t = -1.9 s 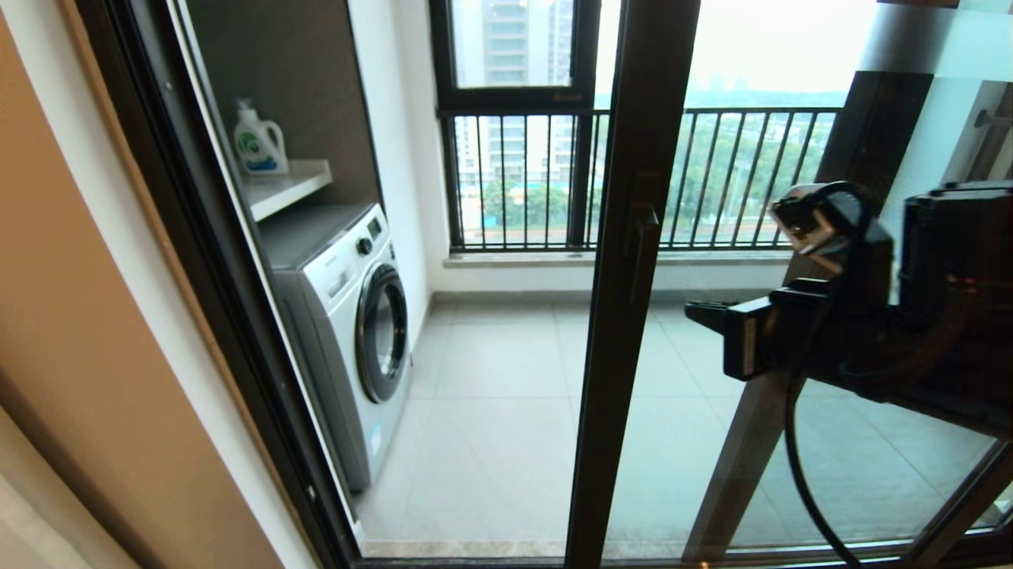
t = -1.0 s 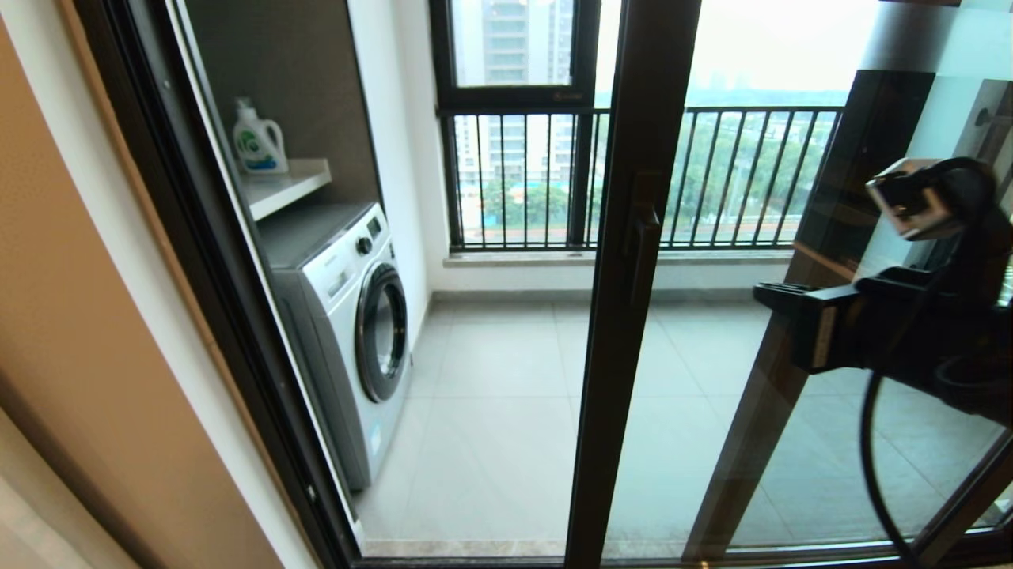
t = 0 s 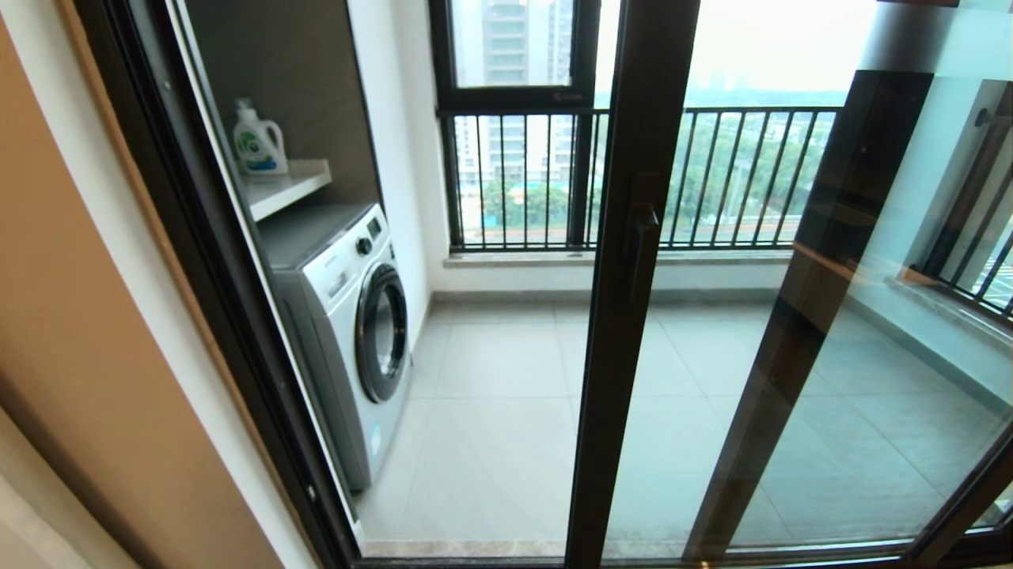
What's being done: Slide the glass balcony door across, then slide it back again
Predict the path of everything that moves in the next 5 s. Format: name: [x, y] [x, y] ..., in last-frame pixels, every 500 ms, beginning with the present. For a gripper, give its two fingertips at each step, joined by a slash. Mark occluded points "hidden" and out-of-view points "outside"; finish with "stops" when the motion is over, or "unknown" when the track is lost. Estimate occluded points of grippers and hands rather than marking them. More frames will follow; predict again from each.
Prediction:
robot's right gripper: outside outside [1011, 271]/outside outside outside [894, 175]/[897, 175] [701, 202]/[704, 202] [633, 206]/[635, 206] [665, 212]/[667, 212] [648, 195]/[650, 195] [629, 205]/[631, 205]

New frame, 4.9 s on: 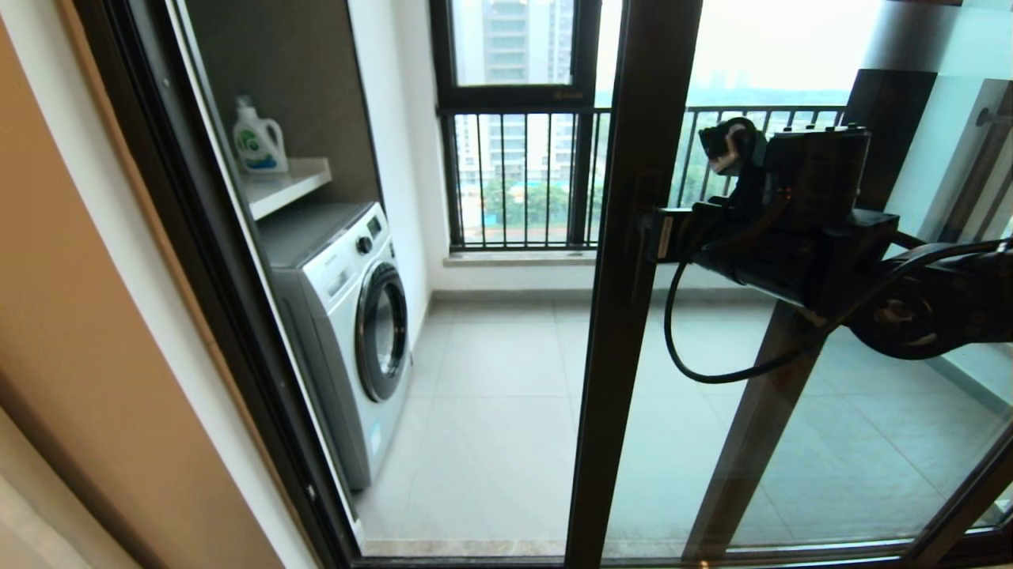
sliding glass door: [801, 284] [801, 284] [801, 284] [801, 285] [803, 285] [805, 286] [818, 289] [830, 291] [836, 293] stops
robot's right gripper: [629, 204]/[631, 204] [622, 211]/[624, 211] [605, 211]/[607, 211] [608, 216]/[610, 216] [620, 223]/[623, 223] [642, 216]/[644, 216] [661, 211]/[664, 211] [678, 217]/[680, 217] [692, 216]/[694, 216] [710, 222]/[712, 222] [728, 225]/[730, 225]

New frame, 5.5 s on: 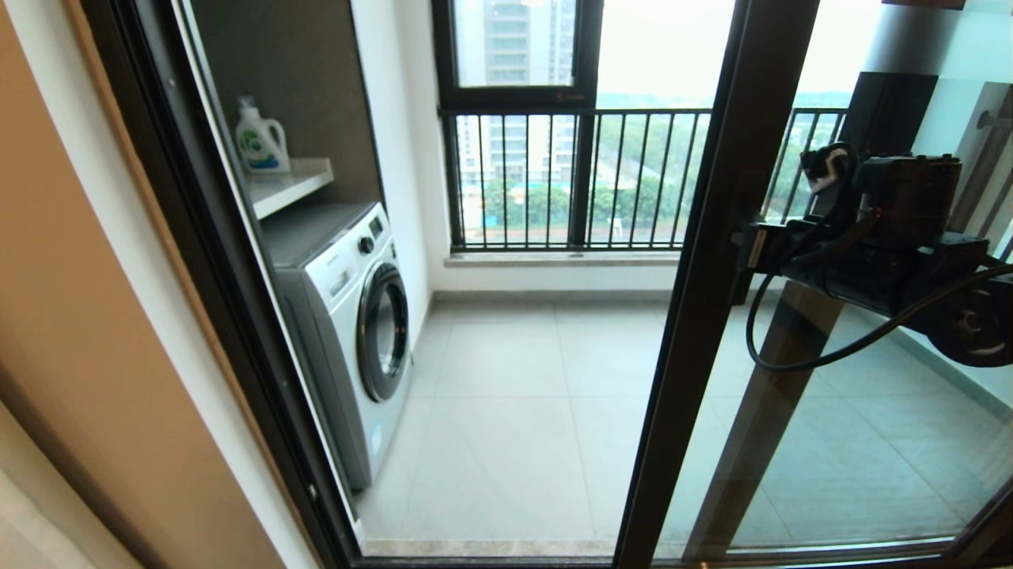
sliding glass door: [845, 296] [859, 300] [872, 304] [883, 308] [889, 312] [891, 314] [893, 315] [893, 315] [896, 316] [902, 318] [908, 321]
robot's right gripper: [745, 221]/[747, 221] [764, 221]/[767, 221] [797, 219]/[799, 220] [829, 220]/[832, 221] [858, 218]/[861, 219] [831, 212]/[833, 212] [805, 191]/[808, 191] [793, 203]/[796, 203] [814, 207]/[816, 207] [835, 207]/[838, 207] [847, 206]/[850, 206]

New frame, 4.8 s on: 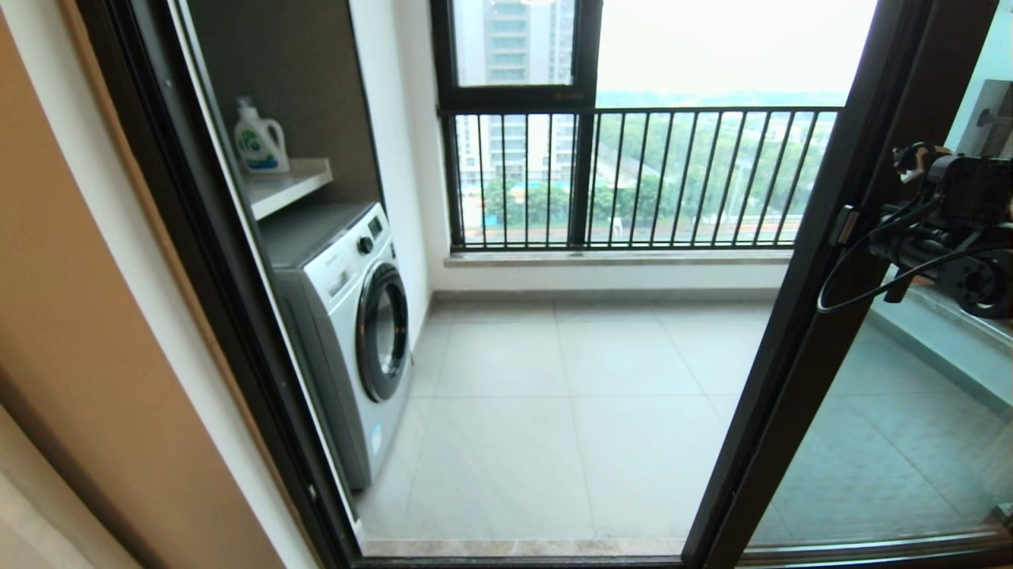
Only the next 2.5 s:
robot's right gripper: [842, 207]/[845, 207] [850, 205]/[852, 205] [814, 208]/[816, 208] [805, 202]/[808, 202] outside outside

